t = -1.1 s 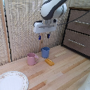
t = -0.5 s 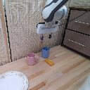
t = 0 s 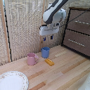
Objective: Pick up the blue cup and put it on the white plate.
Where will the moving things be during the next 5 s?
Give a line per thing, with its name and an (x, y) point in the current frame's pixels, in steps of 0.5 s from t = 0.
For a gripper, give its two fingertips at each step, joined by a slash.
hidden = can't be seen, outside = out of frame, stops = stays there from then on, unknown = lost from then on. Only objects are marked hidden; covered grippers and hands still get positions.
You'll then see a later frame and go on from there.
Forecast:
blue cup: (45, 52) (45, 52) (45, 52) (45, 52) (45, 52) (46, 52) (46, 50) (46, 44) (42, 39) (34, 36) (27, 34)
gripper: (51, 39)/(45, 40) (53, 42)/(46, 43) (53, 46)/(47, 47) (53, 51)/(46, 52) (53, 52)/(46, 53) (51, 52)/(48, 52) (50, 51)/(50, 51) (51, 43)/(50, 43) (48, 35)/(48, 36) (42, 31)/(41, 31) (32, 33)/(31, 33)

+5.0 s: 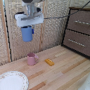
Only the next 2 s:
blue cup: (27, 34) (14, 43) (7, 62) (8, 69) (8, 77)
gripper: (32, 33)/(31, 33) (20, 41)/(19, 41) (12, 60)/(11, 60) (11, 77)/(11, 77) (11, 77)/(11, 78)

